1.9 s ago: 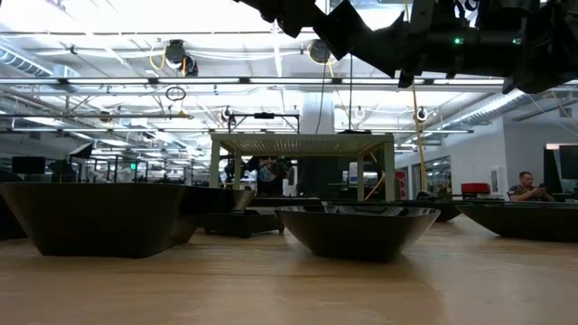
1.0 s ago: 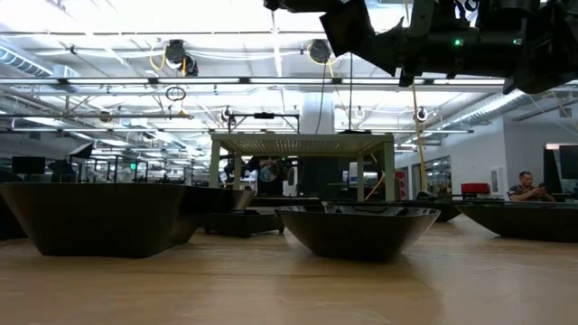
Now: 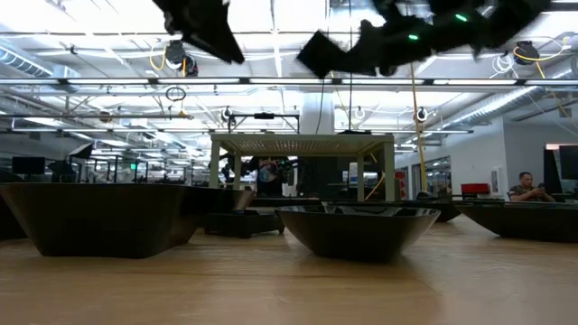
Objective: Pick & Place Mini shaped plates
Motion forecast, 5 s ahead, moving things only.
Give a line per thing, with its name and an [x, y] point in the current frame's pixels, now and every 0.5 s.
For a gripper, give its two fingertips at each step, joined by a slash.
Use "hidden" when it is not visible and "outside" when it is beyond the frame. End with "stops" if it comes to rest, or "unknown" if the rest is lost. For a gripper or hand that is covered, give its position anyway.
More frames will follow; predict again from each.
small black square plate: [321, 55] [335, 68] [354, 99] [357, 114] [359, 115] [356, 116] [354, 130] stops
robot's left gripper: [233, 62]/[242, 63] [231, 80]/[239, 83] [237, 74]/[245, 77] [238, 74]/[245, 77] [238, 74]/[246, 77] [238, 74]/[246, 77] [239, 74]/[246, 77] [239, 74]/[246, 77] [240, 76]/[247, 77] [245, 116]/[237, 109] [274, 151]/[258, 147]
robot's right gripper: [327, 70]/[327, 70] [344, 67]/[344, 67] [363, 112]/[363, 112] [367, 121]/[367, 121] [369, 121]/[369, 121] [366, 120]/[366, 120] [360, 118]/[361, 120] [359, 119]/[362, 120] [350, 63]/[348, 69] [373, 23]/[365, 31] [413, 7]/[400, 15]

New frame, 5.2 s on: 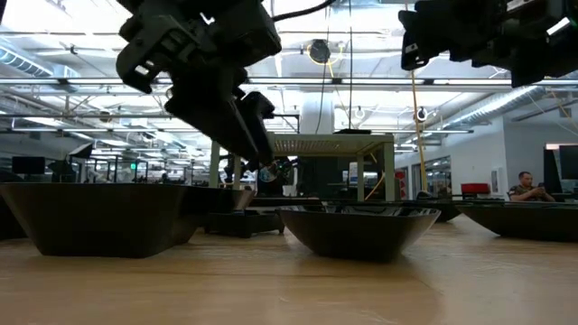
small black square plate: [242, 223] [242, 223] [242, 223] [243, 223] [245, 222] [245, 222] [246, 221] [246, 220] [286, 139] [310, 65] [314, 33]
robot's left gripper: [274, 160]/[255, 155] [270, 184]/[244, 179] [279, 190]/[256, 188] [278, 207]/[256, 209] [282, 219]/[261, 221] [278, 217]/[259, 218] [277, 217]/[260, 218] [271, 216]/[270, 216] [292, 128]/[292, 128] [306, 34]/[306, 34] [306, 8]/[306, 8]
robot's right gripper: [412, 7]/[399, 15] [402, 15]/[391, 23] [402, 17]/[391, 25] [402, 18]/[391, 25] [401, 19]/[391, 26] [401, 21]/[391, 28] [402, 22]/[391, 29] [401, 22]/[391, 29] [401, 24]/[391, 31] [389, 34]/[382, 40] [371, 47]/[368, 54]

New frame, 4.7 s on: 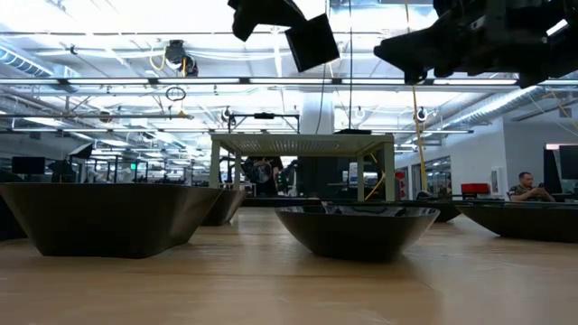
small black square plate: [312, 42] [315, 27] [311, 45] [309, 62] [309, 71] [310, 71] [316, 68] [323, 62] [329, 56] [339, 84] [345, 109]
robot's left gripper: [304, 21]/[304, 21] [306, 6]/[306, 6] [303, 28]/[303, 28] [301, 51]/[301, 51] [302, 50]/[302, 50] [304, 49]/[305, 50] [331, 22]/[332, 22] outside [222, 20]/[219, 18] [213, 51]/[212, 50] [212, 53]/[210, 52]
robot's right gripper: [379, 45]/[374, 50] [363, 43]/[359, 54] [329, 71]/[334, 77] [325, 70]/[331, 75] [326, 70]/[330, 74] [326, 68]/[327, 69] [327, 69]/[327, 69] [328, 79]/[328, 79] [343, 58]/[343, 58] [349, 77]/[349, 77] [354, 107]/[354, 107]

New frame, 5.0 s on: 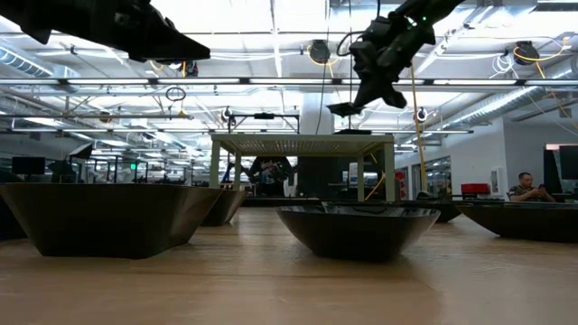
small black square plate: [345, 109] [353, 116] [351, 131] stops
robot's right gripper: [354, 107]/[354, 107] [361, 113]/[361, 113] [359, 112]/[360, 113] [331, 93]/[334, 98] [304, 34]/[304, 45] [360, 72]/[364, 82] [383, 153]/[387, 157] [407, 203]/[411, 205] [386, 204]/[391, 206] [388, 220]/[391, 221] [382, 210]/[384, 211]

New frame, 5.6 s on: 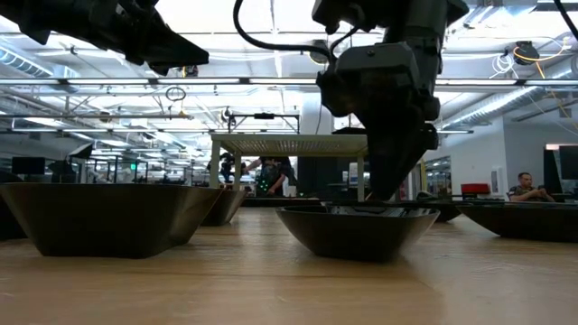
small black square plate: [355, 209] [356, 207] [358, 205] [359, 202] [351, 150] [342, 98] [347, 97] [348, 117] [349, 122] stops
robot's right gripper: [376, 192]/[383, 196] [392, 217]/[398, 221] [385, 218]/[389, 221] [378, 201]/[378, 201] [342, 96]/[342, 96] [349, 81]/[350, 81] [357, 96]/[357, 96] [358, 117]/[358, 117] [356, 115]/[356, 115] [363, 122]/[363, 122] [361, 120]/[362, 122]

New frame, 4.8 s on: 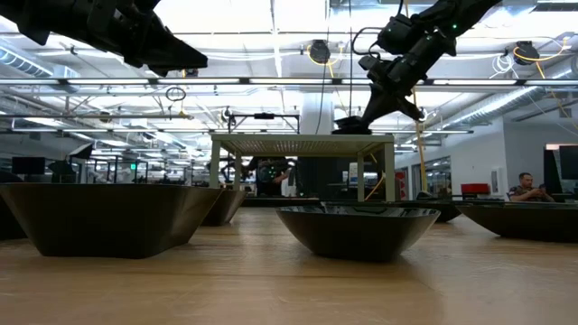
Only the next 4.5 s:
robot's left gripper: [209, 62]/[208, 60] [209, 62]/[208, 60] [205, 73]/[203, 71] [173, 132]/[176, 129] [161, 185]/[170, 182] [157, 206]/[166, 204] [169, 202]/[175, 200] [169, 201]/[173, 200] [170, 201]/[172, 201] [177, 184]/[177, 184]
robot's right gripper: [362, 121]/[362, 121] [359, 113]/[364, 117] [370, 58]/[372, 66] [401, 13]/[394, 24] [427, 13]/[417, 23] [431, 10]/[419, 20] [440, 5]/[426, 15] [425, 14]/[417, 20] stops

